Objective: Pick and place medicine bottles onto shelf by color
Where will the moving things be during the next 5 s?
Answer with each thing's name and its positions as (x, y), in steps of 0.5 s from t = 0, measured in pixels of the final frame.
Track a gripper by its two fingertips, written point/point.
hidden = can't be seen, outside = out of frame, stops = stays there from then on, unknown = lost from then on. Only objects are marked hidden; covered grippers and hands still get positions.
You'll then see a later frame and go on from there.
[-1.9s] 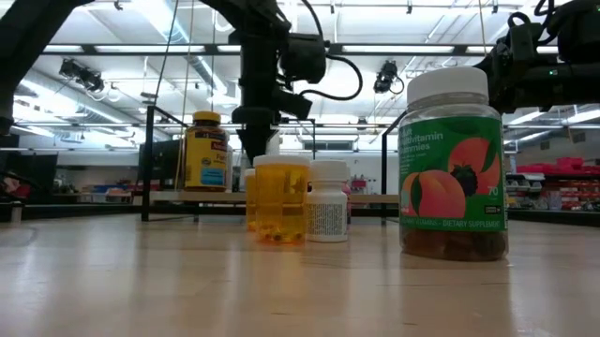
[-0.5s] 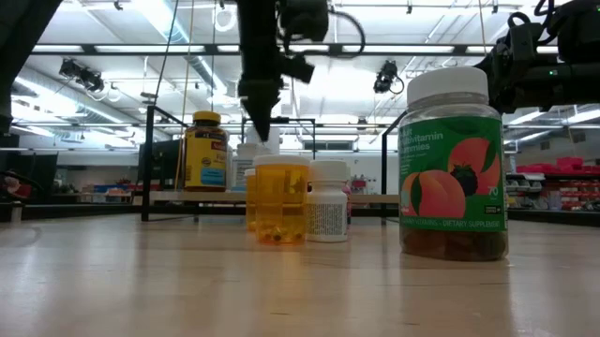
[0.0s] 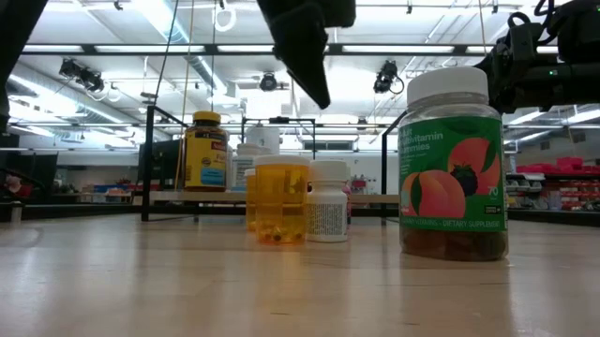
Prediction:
multivitamin gummies jar: (453, 164) (453, 164) (453, 164) (453, 164) (453, 164) (453, 164) (452, 162) (439, 148) (399, 88) (362, 70) (329, 112)
robot's left gripper: (325, 107)/(327, 105) (333, 97)/(334, 93) (365, 42)/(359, 25) (404, 54)/(411, 24) (452, 87)/(473, 56) (453, 105)/(474, 73) (457, 127)/(468, 109) (453, 103)/(460, 86) (416, 33)/(420, 14) (364, 43)/(367, 39) (333, 98)/(338, 99)

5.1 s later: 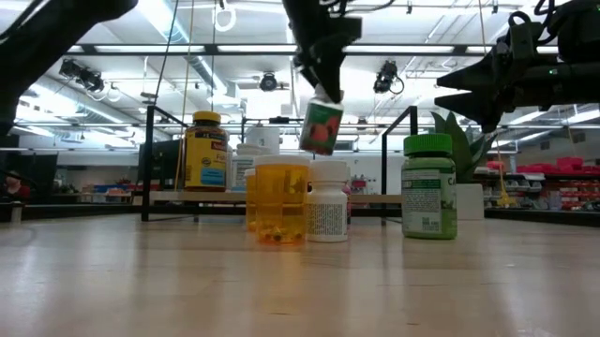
multivitamin gummies jar: (322, 121) (318, 132) (320, 153) (331, 152) (332, 157) (333, 162) (332, 162) (323, 162) (301, 163) (299, 163) (291, 163)
robot's left gripper: (328, 102)/(336, 103) (319, 113)/(334, 113) (320, 137)/(335, 139) (329, 136)/(345, 136) (337, 146)/(354, 146) (332, 145)/(349, 146) (341, 130)/(357, 133) (325, 138)/(340, 145) (317, 135)/(330, 145) (310, 145)/(322, 156) (301, 144)/(310, 155)

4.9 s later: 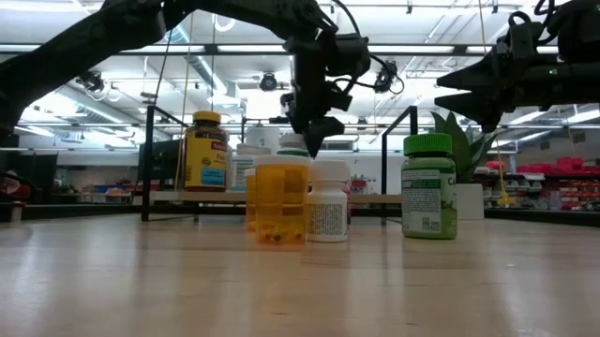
green bottle with green cap: (429, 186) (429, 186) (429, 186) (429, 186) (429, 186) (429, 186) (429, 186) (429, 186) (430, 186) (424, 171) (386, 113)
robot's left gripper: (303, 144)/(313, 155) (302, 141)/(310, 152) (323, 117)/(326, 118) (283, 129)/(277, 131) (312, 121)/(315, 121) (369, 128)/(377, 121) (418, 95)/(440, 75) (436, 122)/(463, 108) (431, 155)/(455, 150) (433, 152)/(449, 149) (386, 75)/(398, 71)

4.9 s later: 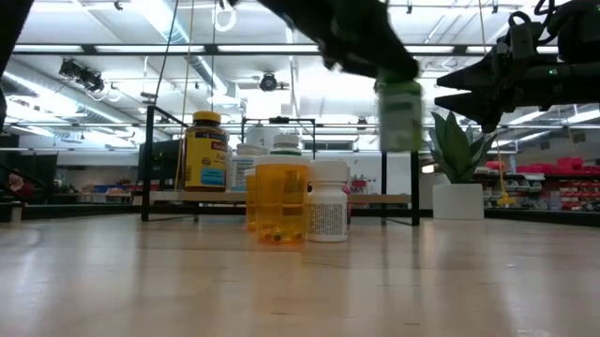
green bottle with green cap: (399, 108) (341, 134) (318, 163) (315, 163) (314, 163) (306, 163) (291, 164) stops
robot's left gripper: (404, 82)/(418, 76) (339, 120)/(352, 122) (319, 146)/(333, 147) (318, 136)/(334, 140) (319, 125)/(335, 131) (311, 131)/(323, 138) (301, 134)/(312, 141) (299, 106)/(309, 112) (282, 74)/(289, 75) (238, 88)/(241, 86) (195, 102)/(195, 100)

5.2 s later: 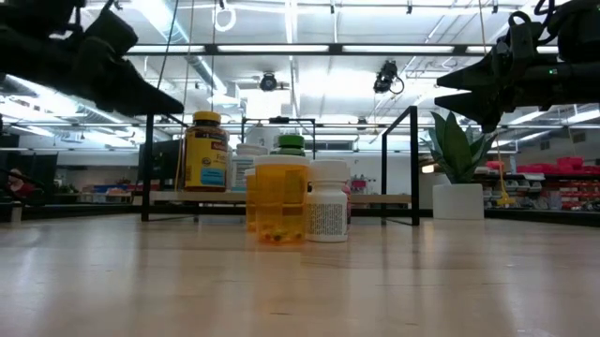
green bottle with green cap: (291, 164) (291, 164) (291, 164) (291, 164) (291, 164) (291, 164) (291, 164) (290, 164) (290, 164) (287, 164) (278, 164)
robot's left gripper: (185, 108)/(183, 106) (172, 86)/(171, 85) (165, 93)/(164, 91) stops
robot's right gripper: (436, 83)/(433, 102) (436, 83)/(433, 102) (436, 83)/(434, 102) (436, 83)/(433, 102) (436, 77)/(433, 97) (445, 12)/(439, 38) outside/(356, 26) (309, 59)/(313, 74) (295, 122)/(301, 126) (302, 141)/(310, 141) (291, 145)/(300, 147)

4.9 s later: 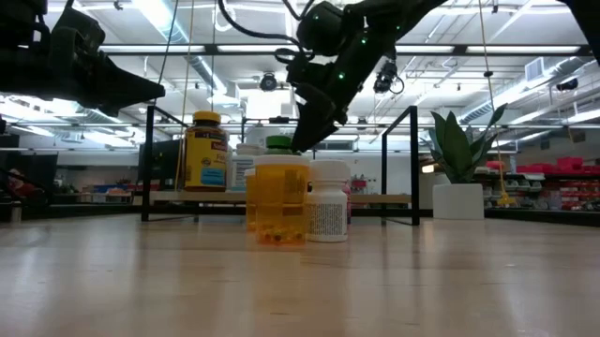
small pink-labelled bottle: (337, 198) (337, 198) (337, 198) (337, 198) (337, 198) (332, 177) (326, 156) (322, 149) (322, 164) hidden hidden
robot's right gripper: (292, 149)/(301, 150) (295, 120)/(299, 128) (313, 131)/(315, 138) (323, 162)/(323, 165) (329, 183)/(328, 183) (331, 187)/(331, 187) (318, 133)/(319, 138) (319, 140)/(321, 141) (316, 154)/(319, 156) (316, 165)/(320, 166) (318, 165)/(323, 165)

